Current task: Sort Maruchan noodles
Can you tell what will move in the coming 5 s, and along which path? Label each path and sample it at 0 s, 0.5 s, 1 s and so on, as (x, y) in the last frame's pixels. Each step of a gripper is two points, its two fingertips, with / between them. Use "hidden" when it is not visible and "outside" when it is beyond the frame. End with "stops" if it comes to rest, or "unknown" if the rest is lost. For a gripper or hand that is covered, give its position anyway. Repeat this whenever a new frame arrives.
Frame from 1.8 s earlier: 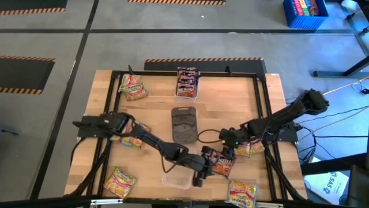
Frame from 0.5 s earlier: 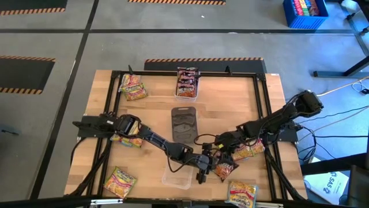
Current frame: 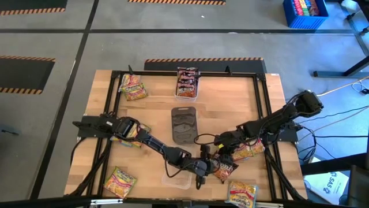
dark red noodle packet: (223, 168) (223, 168) (217, 164) (206, 139) (195, 106) (191, 88) (193, 86) (193, 90) (192, 93) stops
robot's left gripper: (216, 159)/(215, 166) (207, 159)/(205, 166) (185, 148)/(185, 155) (163, 136)/(164, 144) (160, 128)/(161, 136) (162, 119)/(164, 126) (163, 119)/(165, 126) (163, 119)/(165, 126) (164, 119)/(165, 126) (164, 120)/(166, 127) (165, 124)/(166, 130)
robot's right gripper: (217, 162)/(218, 158) (218, 162)/(218, 159) (215, 159)/(214, 156) (213, 147)/(213, 144) (198, 108)/(198, 104) (187, 79)/(188, 75) (188, 86)/(188, 82) (188, 88)/(189, 85) (186, 94)/(187, 90) (194, 99)/(194, 91) (208, 118)/(209, 110)

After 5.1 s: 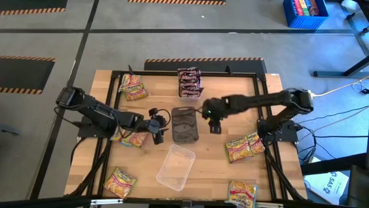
clear plastic container: (176, 168) (176, 168) (176, 168) (177, 168) (180, 169) (183, 165) stops
green-edged yellow Maruchan packet: (239, 150) (239, 150) (239, 150) (239, 150) (240, 150) (240, 150) (240, 150) (240, 150) (238, 151) (231, 155) (229, 157)
robot's left gripper: (167, 123)/(169, 129) (174, 121)/(176, 127) (168, 120)/(169, 126) (163, 149)/(162, 156) (169, 155)/(169, 162) (172, 150)/(172, 157) (168, 150)/(169, 157) stops
robot's right gripper: (208, 123)/(209, 116) (199, 127)/(200, 121) (206, 128)/(207, 122) (202, 157)/(202, 151) (197, 158)/(198, 152) (196, 147)/(198, 141) (211, 149)/(212, 143) (241, 141)/(245, 136) (245, 148)/(252, 141) (235, 154)/(239, 147) (225, 151)/(228, 142)

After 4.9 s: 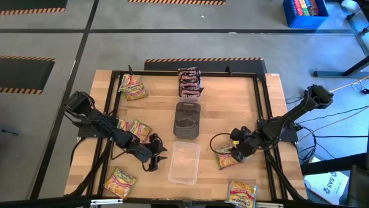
green-edged yellow Maruchan packet: (229, 157) (229, 157) (228, 162) (228, 163) (229, 162) (227, 155) (225, 146) (225, 145) (225, 145) (225, 145) (221, 148)
robot's left gripper: (167, 151)/(168, 158) (167, 151)/(168, 158) (167, 151)/(167, 158) (167, 151)/(167, 158) (168, 151)/(168, 158) (169, 152)/(169, 159) (169, 151)/(169, 158) (169, 151)/(169, 158) (169, 151)/(169, 158) (175, 153)/(175, 160) (178, 153)/(177, 160)
robot's right gripper: (228, 150)/(231, 142) (224, 152)/(225, 142) (222, 159)/(222, 151) (223, 156)/(223, 155) (224, 153)/(224, 153) (224, 147)/(224, 147) (224, 134)/(224, 134) (231, 140)/(234, 135) (230, 139)/(233, 131) (230, 140)/(234, 134) (225, 142)/(228, 136)

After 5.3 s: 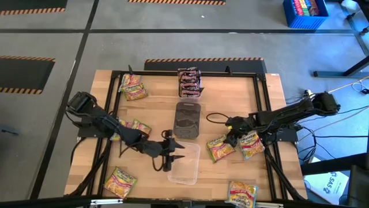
green-edged yellow Maruchan packet: (221, 148) (221, 148) (221, 148) (221, 148) (220, 150) (219, 151) (218, 152) (217, 153) stops
robot's left gripper: (185, 149)/(185, 156) (207, 146)/(208, 153) (216, 146)/(217, 153) (215, 145)/(216, 152) (215, 146)/(215, 152) (215, 146)/(216, 153) (215, 146)/(216, 152) (216, 147)/(216, 154) (215, 147)/(215, 154) (202, 151)/(201, 159) (196, 150)/(195, 157)
robot's right gripper: (223, 142)/(226, 136) (223, 142)/(226, 136) (223, 142)/(226, 136) (225, 144)/(227, 139) (222, 146)/(224, 141) (226, 153)/(227, 147) (220, 148)/(221, 142) (222, 148)/(222, 146) stops

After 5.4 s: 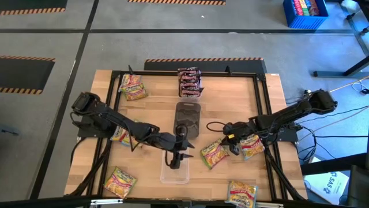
robot's left gripper: (194, 149)/(193, 157) (193, 146)/(192, 154) (202, 149)/(202, 157) (209, 157)/(208, 164) (206, 158)/(205, 165) (206, 155)/(206, 163) (202, 152)/(202, 159) stops
robot's right gripper: (220, 144)/(220, 144) (219, 142)/(219, 142) (218, 141)/(218, 139) (225, 148)/(226, 143) (222, 144)/(225, 139) (224, 149)/(226, 144) (222, 146)/(225, 140) (222, 149)/(225, 144) (221, 152)/(224, 147) (215, 153)/(216, 147) (211, 152)/(212, 146)

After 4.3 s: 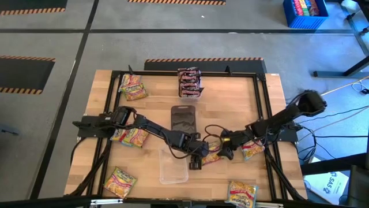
green-edged yellow Maruchan packet: (211, 153) (209, 153) (210, 151) (210, 150) (209, 147) (204, 134) (202, 125) (200, 122) (196, 118) (193, 116) (193, 117)
robot's left gripper: (203, 150)/(203, 156) (203, 151)/(202, 158) (204, 148)/(204, 155) (206, 148)/(206, 155) (201, 145)/(201, 152) (190, 134)/(190, 142) (185, 117)/(187, 125) (189, 110)/(191, 121) (195, 106)/(195, 117) (192, 110)/(192, 121) (193, 115)/(193, 120)
robot's right gripper: (216, 154)/(218, 148) (213, 152)/(214, 146) (212, 151)/(213, 145) (212, 149)/(213, 144) (212, 151)/(213, 148) (206, 141)/(205, 137) (201, 127)/(201, 123) (199, 124)/(199, 120) (194, 120)/(193, 116) stops

